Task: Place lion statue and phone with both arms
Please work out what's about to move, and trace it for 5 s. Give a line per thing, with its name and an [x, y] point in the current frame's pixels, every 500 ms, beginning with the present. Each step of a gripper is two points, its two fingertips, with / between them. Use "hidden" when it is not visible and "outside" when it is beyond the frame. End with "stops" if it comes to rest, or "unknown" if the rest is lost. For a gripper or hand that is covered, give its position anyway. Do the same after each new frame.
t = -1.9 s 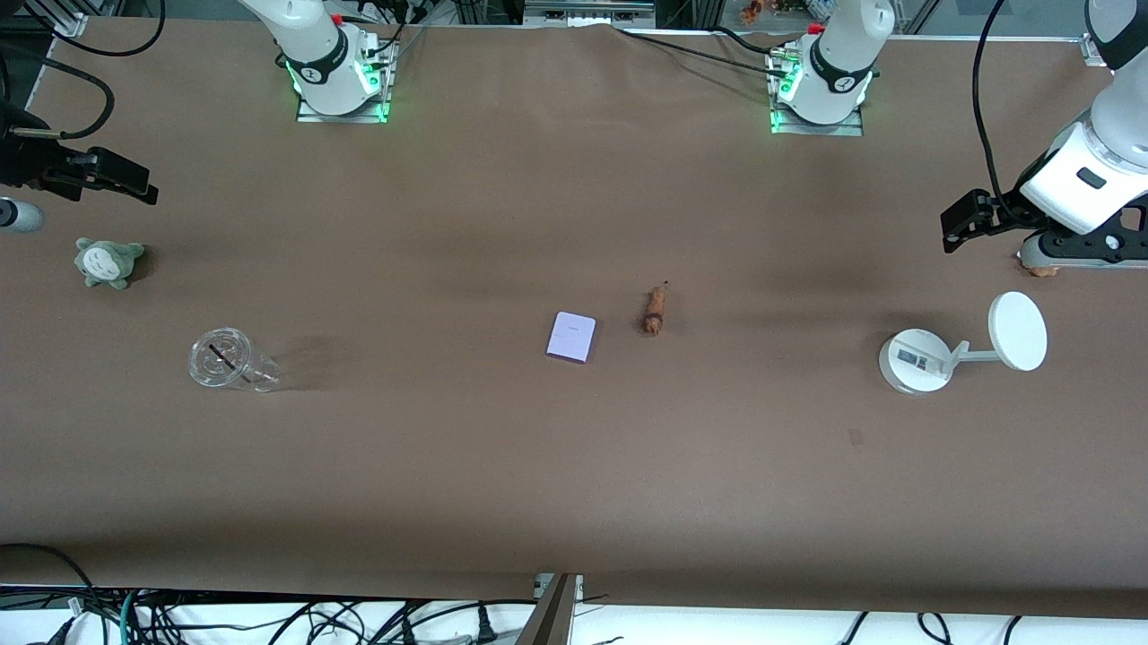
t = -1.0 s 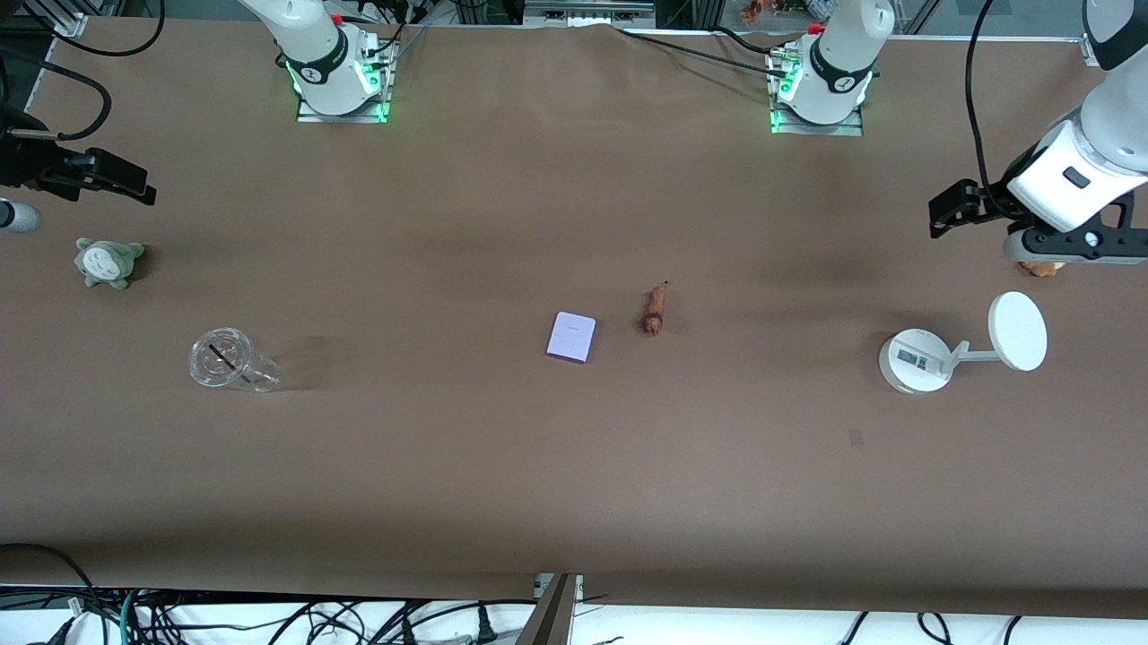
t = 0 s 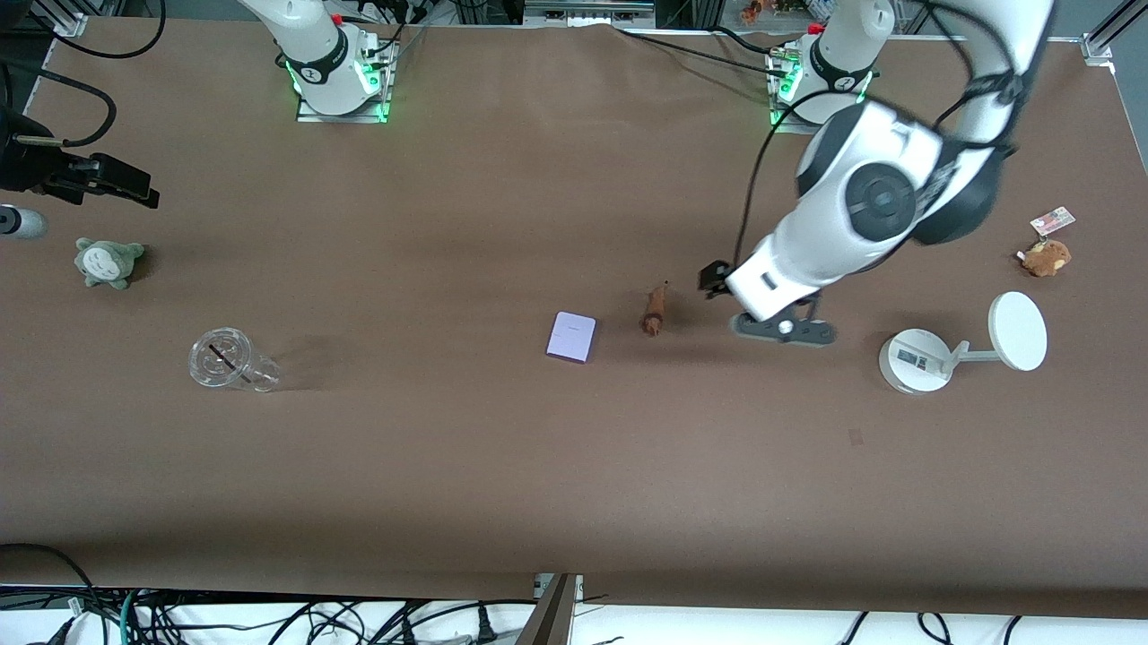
robot's left gripper: [714, 291]/[771, 299] [637, 312]/[684, 322] [631, 307]/[676, 317] [635, 307]/[667, 314] [645, 316]/[663, 321] [725, 305]/[746, 307] [831, 333]/[852, 334] [849, 355]/[869, 357] [846, 355]/[866, 357] [844, 355]/[864, 357] [835, 361]/[854, 363]
robot's right gripper: [85, 197]/[153, 201] [86, 198]/[154, 202] [87, 198]/[156, 202] [87, 198]/[156, 202] [95, 200]/[164, 203] [117, 222]/[185, 223] [211, 263]/[275, 265] [337, 318]/[392, 327] [446, 342]/[494, 357] [504, 342]/[549, 359] [535, 330]/[580, 344]

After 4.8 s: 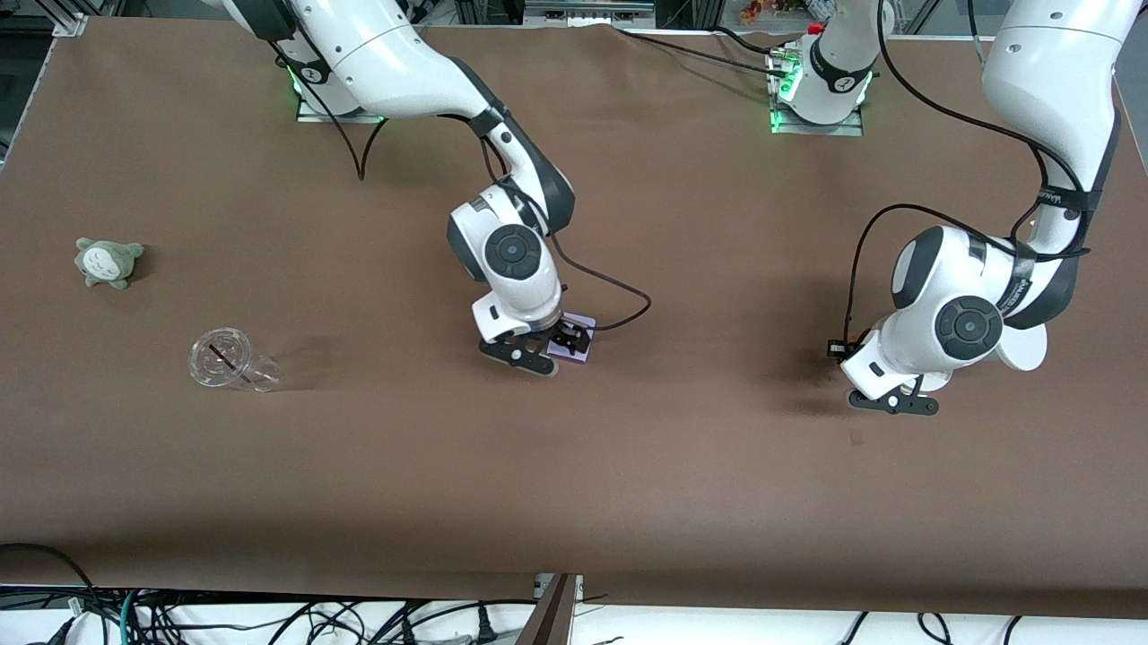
lavender folded phone: [572, 337] [572, 337] [568, 341] [562, 347] [497, 335] [380, 309] [332, 312] [336, 338] [340, 363] [341, 374] [341, 374]
robot's left gripper: [840, 357]/[860, 359] [832, 365]/[851, 367] [831, 365]/[859, 368] [826, 365]/[877, 371] [862, 350]/[922, 356] [902, 331]/[972, 333] [942, 266]/[1014, 269] [962, 254]/[1037, 253] [956, 242]/[1030, 241] [962, 232]/[1037, 231] [961, 232]/[1037, 231]
robot's right gripper: [527, 335]/[571, 350] [547, 329]/[592, 341] [548, 342]/[591, 353] [548, 350]/[587, 360] [486, 345]/[531, 353] [361, 317]/[414, 320] [260, 334]/[311, 330] [281, 363]/[327, 358] [307, 382]/[349, 379] [322, 390]/[363, 386] [313, 382]/[362, 377]

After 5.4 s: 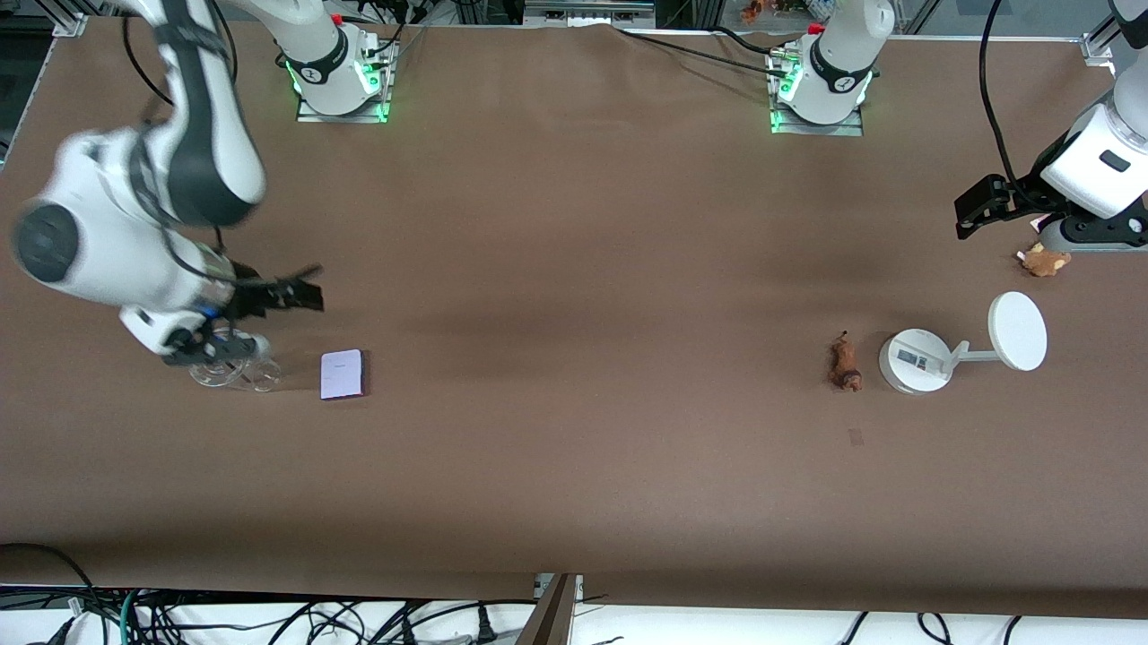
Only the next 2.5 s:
robot's right gripper: [266, 313]/[319, 307] [183, 211]/[244, 206] [162, 197]/[227, 196] [161, 195]/[226, 193] [154, 196]/[218, 195] [136, 189]/[200, 190]

